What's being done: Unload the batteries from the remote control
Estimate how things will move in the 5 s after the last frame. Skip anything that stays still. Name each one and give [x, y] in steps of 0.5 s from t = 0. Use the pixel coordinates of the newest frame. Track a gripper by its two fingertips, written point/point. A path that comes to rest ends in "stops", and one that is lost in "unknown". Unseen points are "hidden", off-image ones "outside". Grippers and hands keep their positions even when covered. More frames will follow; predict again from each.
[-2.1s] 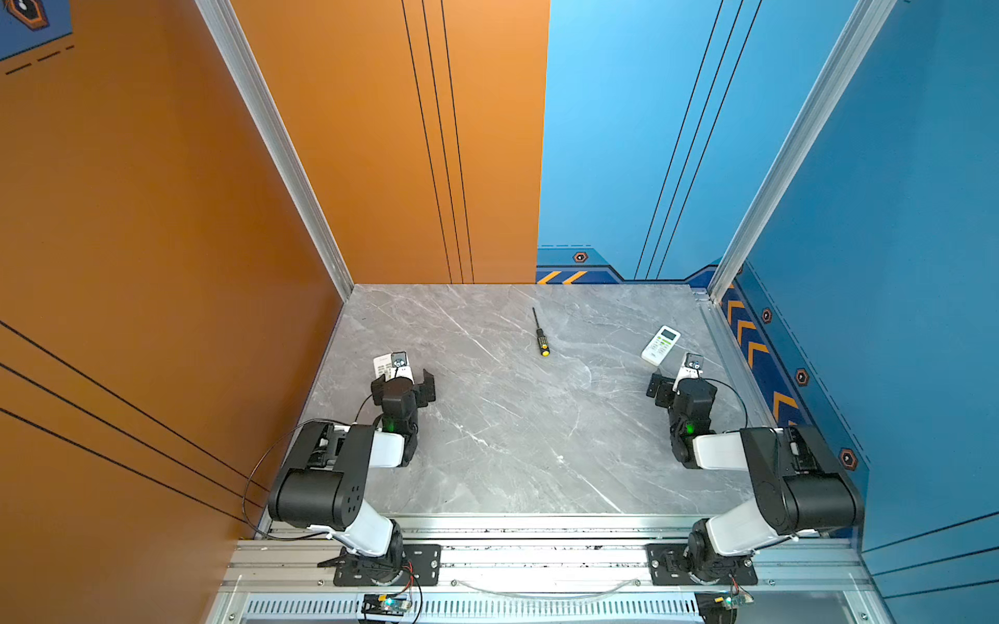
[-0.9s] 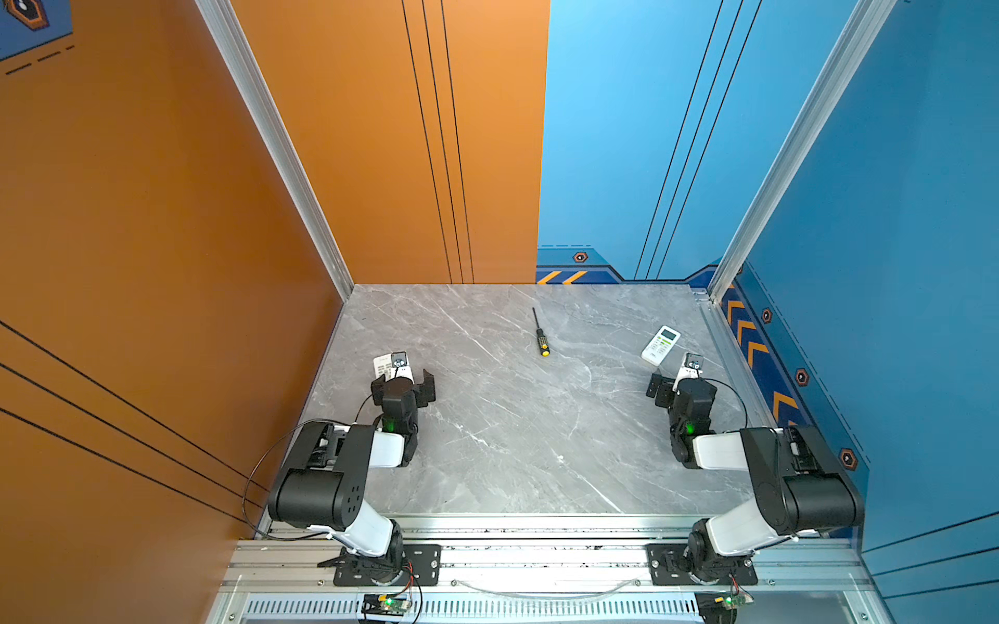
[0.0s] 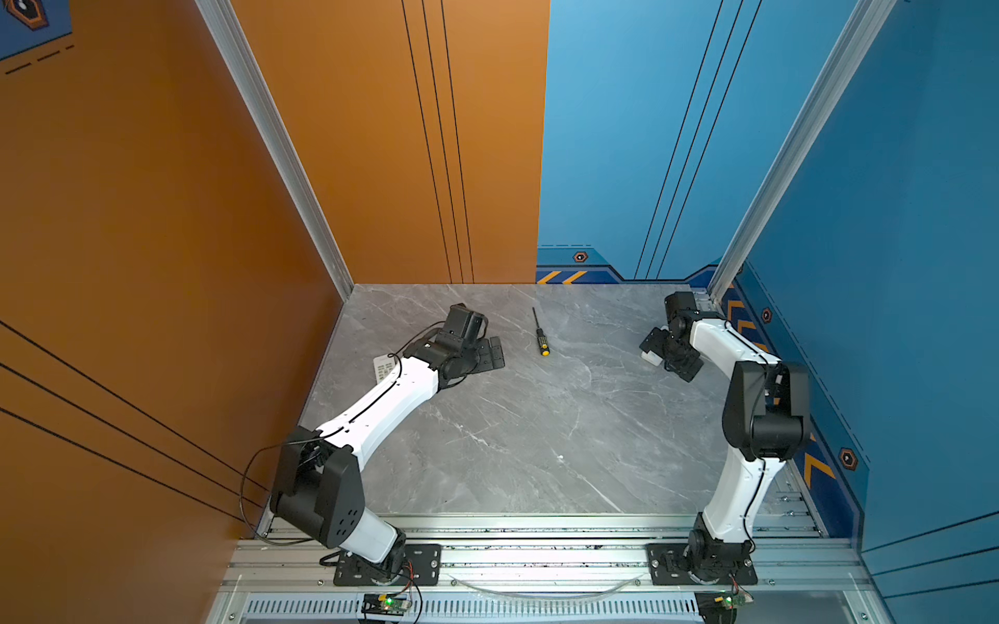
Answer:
white remote control: [660, 345] [660, 345] [660, 345] [660, 347] [622, 333] [581, 321] [559, 321] [547, 328] [538, 330] [535, 324] [537, 320]
robot's left gripper: [463, 361]/[500, 353] [471, 368]/[508, 360] [471, 361]/[507, 353] [465, 355]/[502, 345] [485, 334]/[517, 318] [523, 317]/[547, 301] [537, 322]/[557, 310] [544, 322]/[550, 319] [533, 316]/[536, 314] [532, 307]/[535, 309] [549, 306]/[551, 309]
robot's right gripper: [649, 351]/[680, 374] [643, 351]/[673, 372] [645, 346]/[670, 361] [649, 351]/[666, 360] [626, 348]/[646, 353] [579, 346]/[600, 341] [555, 344]/[574, 338] [545, 354]/[564, 346] [542, 346]/[572, 335] [569, 325]/[580, 318] [549, 331]/[551, 321]

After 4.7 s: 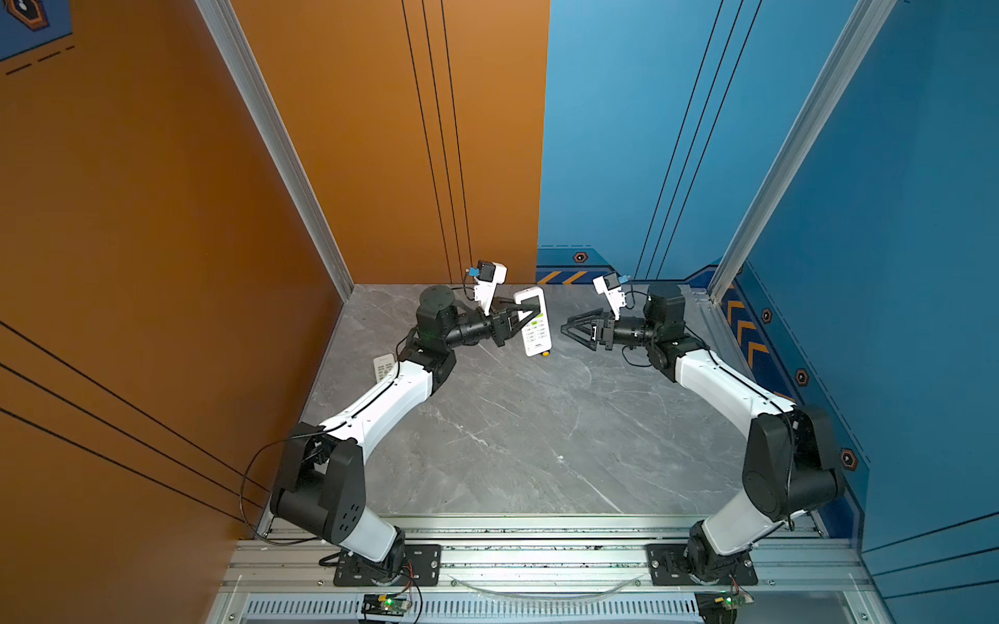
white remote control: [534, 321] [539, 319] [544, 317] [546, 312] [538, 311] [521, 328] [517, 336] [515, 336] [510, 347] [506, 367] [506, 367]
small white battery cover: hidden hidden hidden hidden hidden hidden hidden [534, 339] [531, 352] [526, 373] [526, 373]
robot's left gripper: [536, 306]/[539, 309] [552, 307]/[554, 310] [550, 304]/[552, 307] [511, 264]/[523, 270] [486, 307]/[508, 278] [499, 348]/[511, 313] [508, 326]/[509, 321] [511, 326]/[512, 321] [487, 336]/[488, 332] [487, 351]/[489, 348] [486, 351]/[489, 348]
robot's right gripper: [562, 329]/[568, 321] [542, 331]/[542, 321] [539, 331]/[539, 326] [541, 320]/[543, 318] [564, 315]/[568, 310] [543, 325]/[545, 320] [537, 335]/[539, 330] [538, 344]/[561, 317] [560, 330]/[591, 325] [529, 360]/[540, 372] [521, 372]/[529, 381]

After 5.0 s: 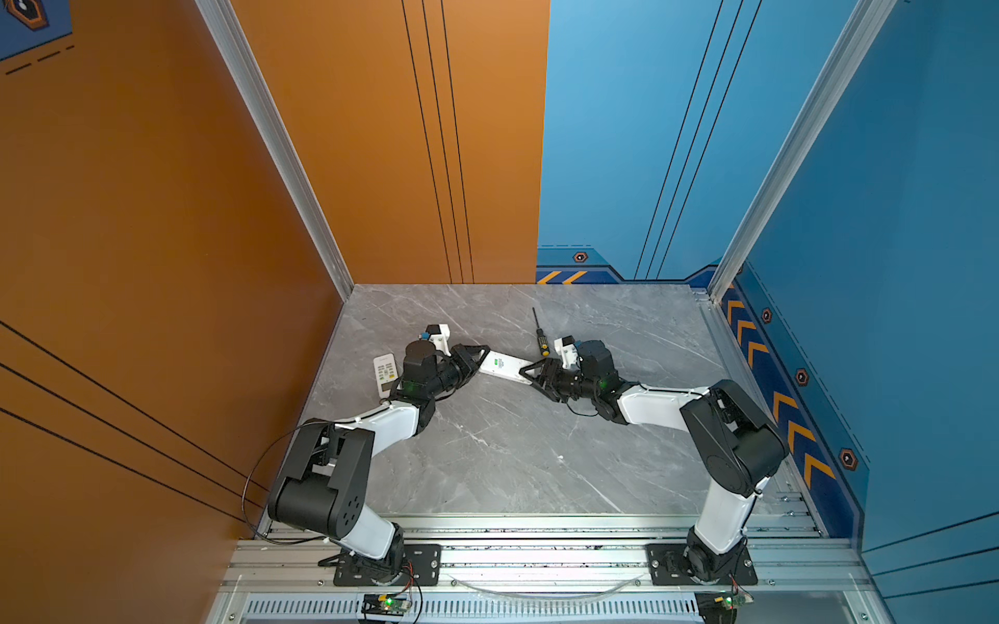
white remote control: [506, 367] [504, 367] [506, 368] [504, 372] [502, 375] [502, 378] [505, 379] [506, 379] [506, 380] [505, 385] [503, 397]
small white battery cover: [526, 373] [524, 373] [526, 374] [524, 378] [522, 382] [522, 384] [525, 385] [529, 386] [536, 388] [555, 392] [565, 396]
robot's left gripper: [486, 351]/[489, 348] [484, 350]/[486, 347] [487, 352]/[489, 349] [486, 353]/[489, 350] [482, 358]/[485, 355] [485, 362]/[488, 359] [487, 360]/[490, 358] [490, 362]/[493, 360] [490, 362]/[493, 360] [490, 367]/[493, 364] [480, 386]/[493, 374]
robot's right gripper: [521, 372]/[529, 381] [526, 374]/[529, 378] [523, 374]/[530, 382] [527, 377]/[531, 382] [527, 381]/[531, 385] [525, 382]/[530, 386] [521, 383]/[536, 393] [521, 389]/[533, 397] [531, 389]/[537, 395] [552, 391]/[564, 397] [563, 377]/[592, 386]

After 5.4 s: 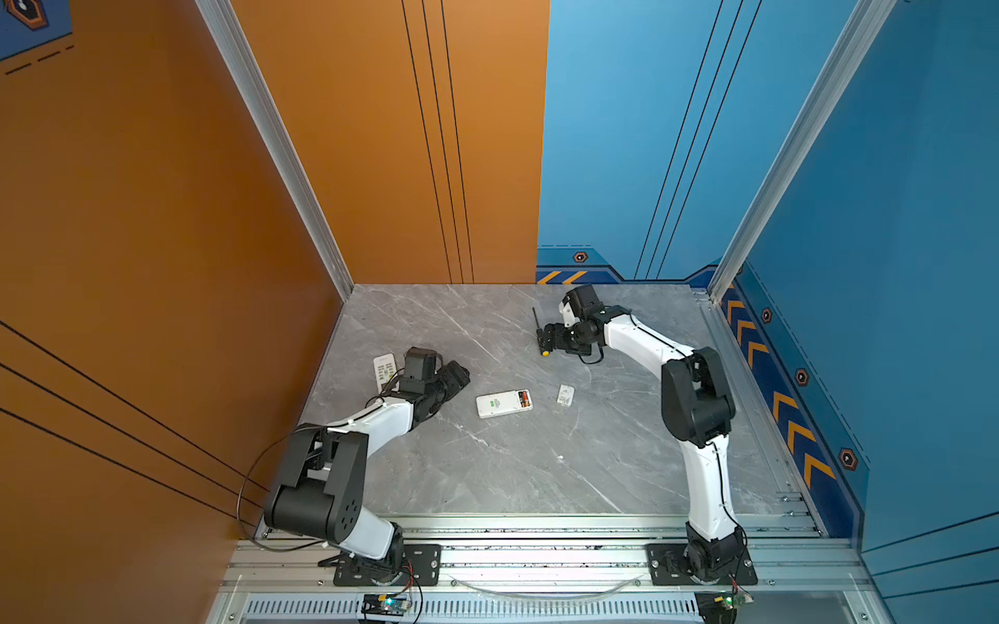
black and yellow screwdriver: [540, 335] [540, 335] [537, 338] [534, 340] [527, 382] [529, 388] [535, 395] [553, 364] [554, 357] stops
robot's left gripper: [446, 391]/[468, 371] [444, 360]/[467, 339] [447, 345]/[467, 319] [489, 364]/[494, 333] [485, 385]/[482, 353] [506, 389]/[505, 372] [510, 387]/[510, 385] [514, 354]/[514, 352] [519, 344]/[519, 343] stops
robot's right gripper: [541, 344]/[567, 348] [535, 344]/[550, 343] [553, 353]/[560, 350] [558, 364]/[564, 357] [556, 405]/[560, 395] [556, 410]/[560, 400] [547, 403]/[568, 366] [580, 333]/[607, 318] [557, 362]/[576, 341] [549, 365]/[562, 348] [551, 363]/[558, 353]

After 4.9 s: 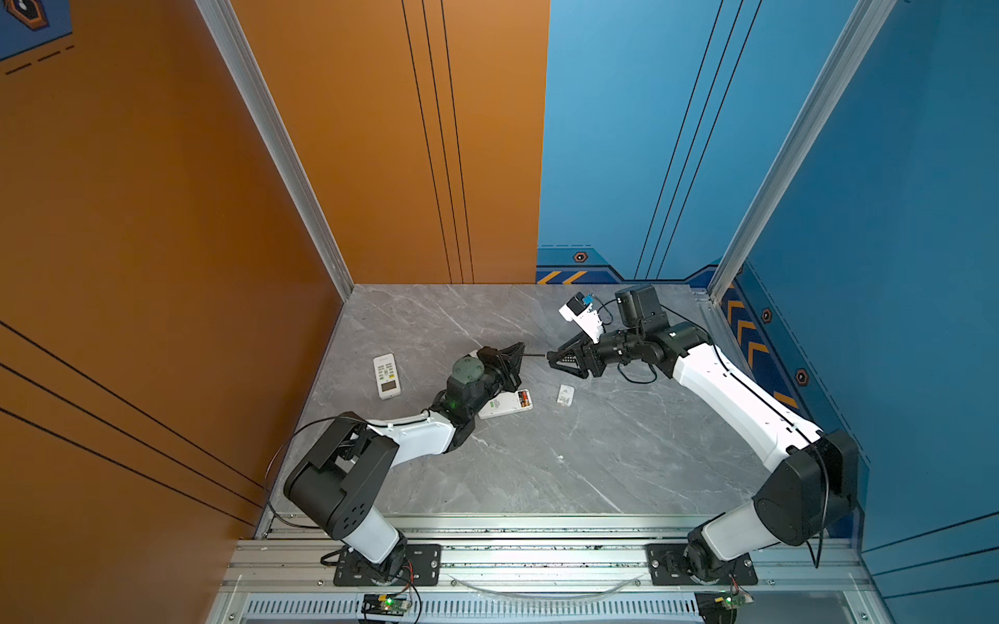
white remote control: [504, 404] [504, 404] [504, 404] [504, 404] [504, 404] [504, 404] [504, 404] [509, 406] [525, 425] [534, 441] [534, 441]
black and yellow screwdriver: [556, 356] [560, 355] [577, 353] [584, 378] [576, 390] [565, 397] [562, 397] [565, 399] [578, 413] [584, 425] [578, 432]
robot's left gripper: [523, 345]/[522, 344] [523, 346]/[523, 345] [456, 351]/[444, 315] [448, 363]/[484, 365] [473, 403]/[492, 436] [479, 391]/[495, 421] [481, 393]/[495, 419] [487, 402]/[496, 419] [508, 423]/[513, 443] [512, 435]/[518, 456] [512, 436]/[518, 457]
robot's right gripper: [550, 364]/[559, 352] [555, 359]/[559, 354] [576, 359]/[584, 357] [578, 380]/[588, 380] [566, 394]/[577, 396] [557, 399]/[567, 400] [553, 398]/[563, 400] [555, 398]/[565, 399] [575, 414]/[586, 415] [575, 428]/[585, 429] [567, 436]/[577, 437]

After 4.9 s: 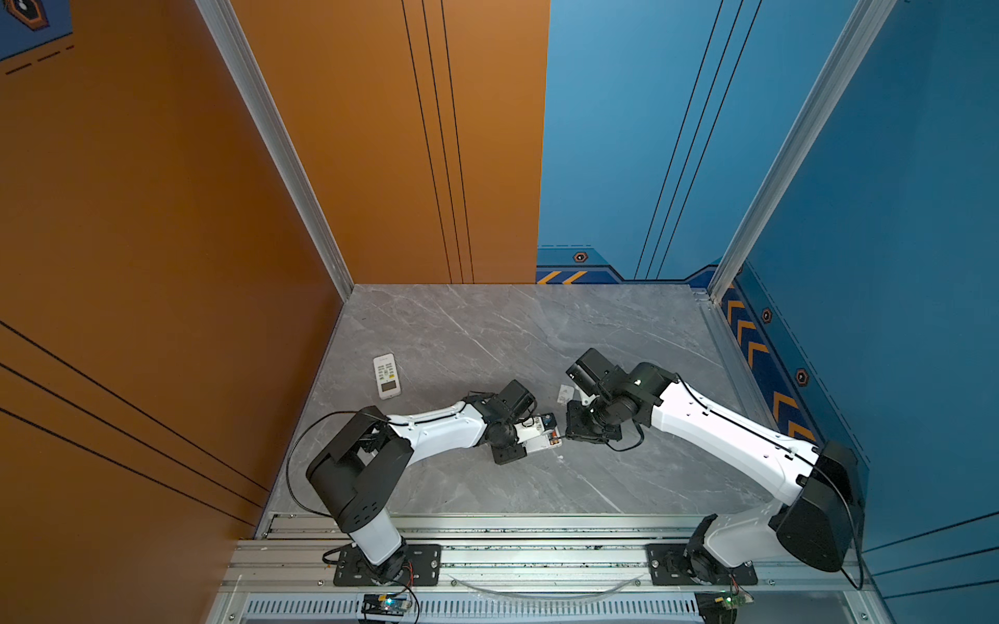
black and yellow screwdriver: [578, 432] [578, 433] [578, 434] [578, 435] [575, 441] [573, 446] [571, 451] [571, 451] [570, 451] [569, 441] [568, 424]
robot's right gripper: [567, 435]/[578, 436] [568, 437]/[578, 439] [568, 437]/[578, 439] [567, 439]/[577, 441] [570, 448]/[579, 452] [571, 456]/[580, 459] [568, 455]/[576, 457] [569, 454]/[577, 457] [570, 453]/[578, 456] [570, 453]/[578, 455] [567, 428]/[574, 431]

